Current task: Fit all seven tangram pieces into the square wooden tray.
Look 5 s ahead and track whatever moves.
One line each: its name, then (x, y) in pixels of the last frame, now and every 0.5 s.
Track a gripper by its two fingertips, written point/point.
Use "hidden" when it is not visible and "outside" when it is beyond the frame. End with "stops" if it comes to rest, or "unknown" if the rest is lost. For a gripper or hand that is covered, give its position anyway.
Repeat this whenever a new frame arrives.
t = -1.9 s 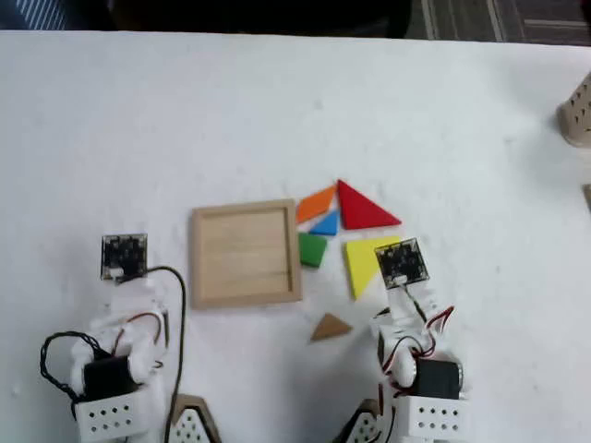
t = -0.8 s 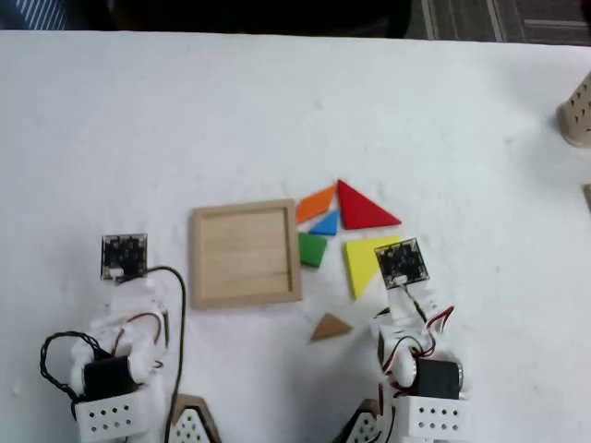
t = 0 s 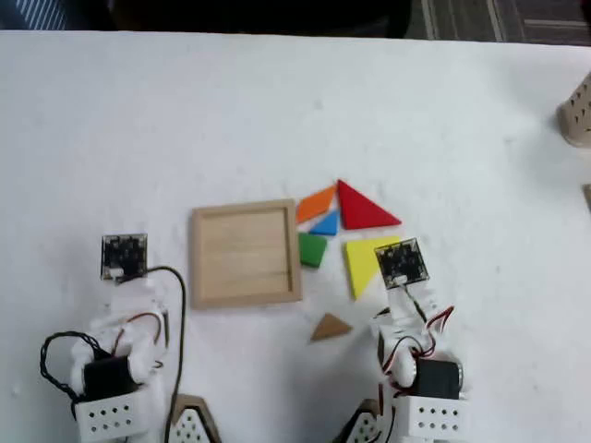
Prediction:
square wooden tray: (247, 253) (247, 253) (247, 253) (247, 253) (247, 253) (247, 253) (247, 253) (265, 254) (368, 206) (457, 230) (440, 247)
left gripper: (146, 321)/(155, 321) (144, 316)/(153, 316) (115, 282)/(126, 281) (119, 280)/(130, 280) (133, 279)/(143, 279) (139, 269)/(160, 265) (140, 271)/(163, 269) (141, 265)/(164, 262) stops
right gripper: (388, 318)/(397, 317) (389, 317)/(398, 316) (383, 293)/(392, 289) (363, 292)/(372, 287) (310, 263)/(322, 258) (286, 258)/(308, 252) (284, 254)/(302, 249) (307, 244)/(318, 242) (414, 213)/(425, 214) (502, 224)/(513, 224) (482, 247)/(493, 247)

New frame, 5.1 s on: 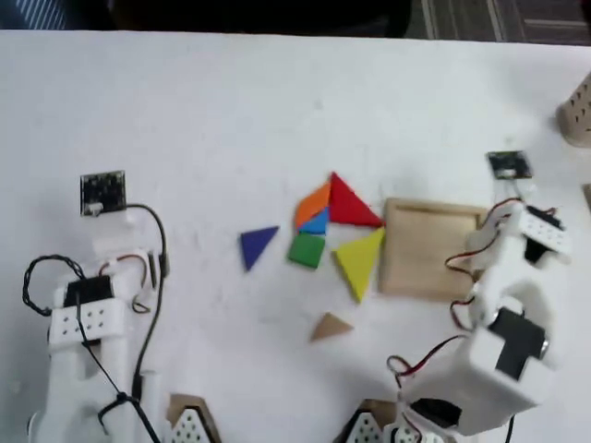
square wooden tray: (437, 250) (398, 257) (358, 264) stops
large red triangle: (349, 206) (331, 198) (312, 190) stops
large yellow triangle: (359, 259) (322, 274) (284, 288) (284, 288) (284, 288) (279, 284) (277, 281) (278, 281) (282, 278) stops
orange parallelogram: (313, 204) (296, 197) (279, 189) stops
small blue triangle: (317, 223) (297, 220) (278, 216) stops
green square: (307, 250) (290, 248) (272, 246) stops
small brown triangle: (330, 328) (319, 335) (309, 342) (309, 342) (309, 342) (283, 345) (262, 348) hidden (250, 295) (244, 281) (244, 281)
purple triangle: (256, 244) (249, 242) (243, 241) (243, 241) (243, 241) (242, 241) (241, 240) (241, 240) (241, 240) hidden (241, 240)
right gripper: (478, 252)/(489, 252) (440, 254)/(452, 253) (402, 257)/(416, 255) (356, 318)/(362, 306) (316, 343)/(320, 332) (293, 343)/(299, 332) (275, 347)/(281, 337) (267, 353)/(271, 342) (260, 307)/(267, 298) (250, 288)/(259, 279) (310, 195)/(321, 191)

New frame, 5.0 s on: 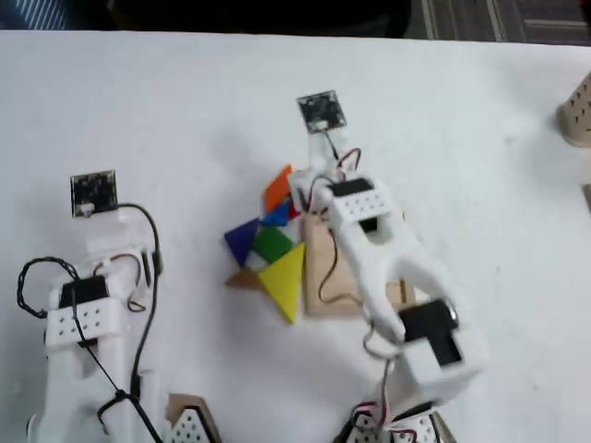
square wooden tray: (358, 264) (360, 269) (361, 274) (364, 279) (364, 279) (362, 277) (360, 250) (367, 244) stops
large red triangle: (312, 190) (291, 210) (269, 230) (258, 246) (258, 246) (256, 245) (253, 239) stops
large yellow triangle: (284, 280) (286, 284) (287, 289) (289, 294) stops
orange parallelogram: (279, 189) (273, 188) (266, 186) stops
small blue triangle: (278, 216) (263, 215) (248, 213) (243, 214) (243, 214) (241, 214) (236, 210) stops
green square: (272, 244) (262, 255) (252, 265) (246, 282) stops
small brown triangle: (244, 281) (244, 288) (245, 295) (249, 309) stops
purple triangle: (241, 240) (231, 241) (221, 242) stops
left gripper: (135, 264)/(159, 260) (135, 264)/(159, 260) (135, 263)/(159, 259) (135, 263)/(159, 259) (135, 263)/(159, 259) (135, 263)/(159, 259) (135, 263)/(159, 259) (135, 263)/(159, 259) (131, 262)/(155, 258) (119, 259)/(144, 253) (141, 259)/(174, 257)
right gripper: (310, 195)/(321, 191) (299, 207)/(310, 202) (288, 220)/(298, 214) (314, 210)/(325, 207) (315, 277)/(325, 271) (314, 290)/(324, 283) (317, 253)/(328, 249) (322, 232)/(333, 230) (297, 228)/(308, 226) (253, 238)/(264, 234) (302, 251)/(314, 249)

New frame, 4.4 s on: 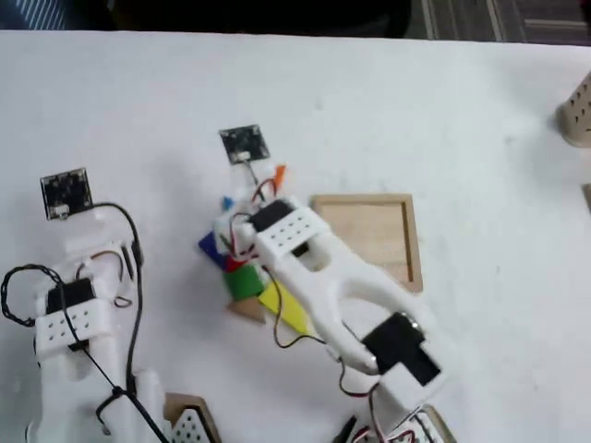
square wooden tray: (367, 244) (367, 244) (367, 244) (367, 244) (367, 244) (363, 243) (343, 245) (322, 251) stops
large red triangle: (253, 239) (253, 239) (253, 239) (253, 239) (253, 239) (253, 239) (243, 241) (225, 244) stops
large yellow triangle: (287, 296) (287, 296) (287, 296) (287, 296) (287, 296) (287, 296) (276, 302) (257, 312) stops
green square: (244, 281) (244, 281) (244, 281) (244, 281) (244, 281) (244, 281) (233, 284) (214, 290) stops
small brown triangle: (249, 309) (249, 309) (249, 309) (249, 309) (249, 309) (249, 309) (240, 314) (226, 321) stops
purple triangle: (217, 244) (217, 244) (217, 244) (217, 244) (217, 244) (217, 244) (209, 245) (195, 247) (190, 247) (190, 247) (183, 249)
left gripper: (115, 258)/(139, 252) (137, 259)/(168, 256) (159, 260)/(197, 260) (181, 260)/(226, 264) (148, 256)/(196, 251) (122, 252)/(173, 242) (113, 252)/(164, 240) (113, 251)/(165, 238) (124, 249)/(179, 239) (144, 247)/(199, 243) (140, 247)/(193, 241)
right gripper: (243, 235)/(254, 232) (292, 249)/(304, 246) (342, 262)/(354, 260) (392, 275)/(404, 274) (401, 262)/(413, 261) (403, 254)/(415, 253) (382, 257)/(394, 254) (364, 260)/(376, 258) (377, 263)/(389, 262) (388, 265)/(400, 264) (388, 265)/(400, 264)

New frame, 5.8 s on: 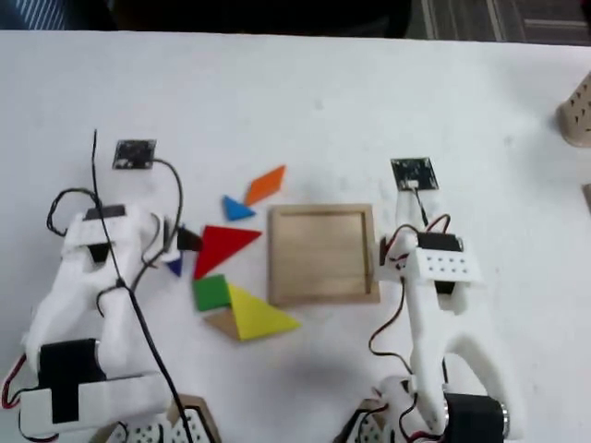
purple triangle: (172, 251) (172, 251) (172, 251) (171, 252) (170, 253) (171, 254) (171, 255) (171, 255) (195, 250) (234, 243) (274, 236)
left gripper: (151, 244)/(202, 245) (153, 246)/(198, 249) (155, 247)/(195, 252) (156, 246)/(196, 250) (156, 245)/(197, 249) (157, 245)/(197, 249) (159, 248)/(190, 254) (161, 249)/(186, 257) (185, 245)/(209, 253) (224, 237)/(247, 246) (264, 229)/(286, 240)
right gripper: (388, 265)/(400, 264) (388, 265)/(400, 264) (389, 265)/(401, 264) (392, 264)/(404, 264) (396, 264)/(408, 263) (400, 263)/(412, 263) (401, 263)/(413, 263) (401, 263)/(413, 263) (409, 265)/(421, 266) (422, 268)/(434, 270) (436, 272)/(448, 274)

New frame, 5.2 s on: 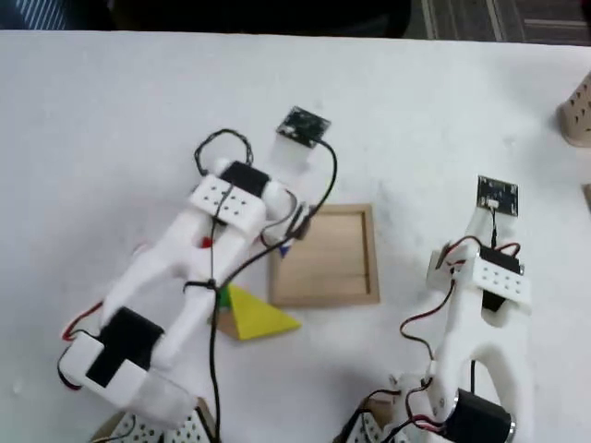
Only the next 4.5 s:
purple triangle: (290, 234) (295, 239) (299, 244) (301, 246) (301, 246) (296, 229) (295, 226) stops
left gripper: (280, 226)/(301, 237) (235, 228)/(254, 235) (190, 229)/(208, 233) (134, 251)/(151, 247) (107, 253)/(125, 249) (107, 253)/(125, 249) (107, 253)/(125, 249) (107, 253)/(125, 249) (108, 253)/(125, 249) (114, 252)/(131, 249)
right gripper: (441, 273)/(453, 276) (439, 271)/(451, 274) (437, 269)/(449, 271) (404, 253)/(416, 253) (322, 256)/(333, 251) (306, 240)/(317, 236) (309, 236)/(320, 231) (305, 233)/(316, 229) (331, 236)/(342, 232) (378, 262)/(389, 259)

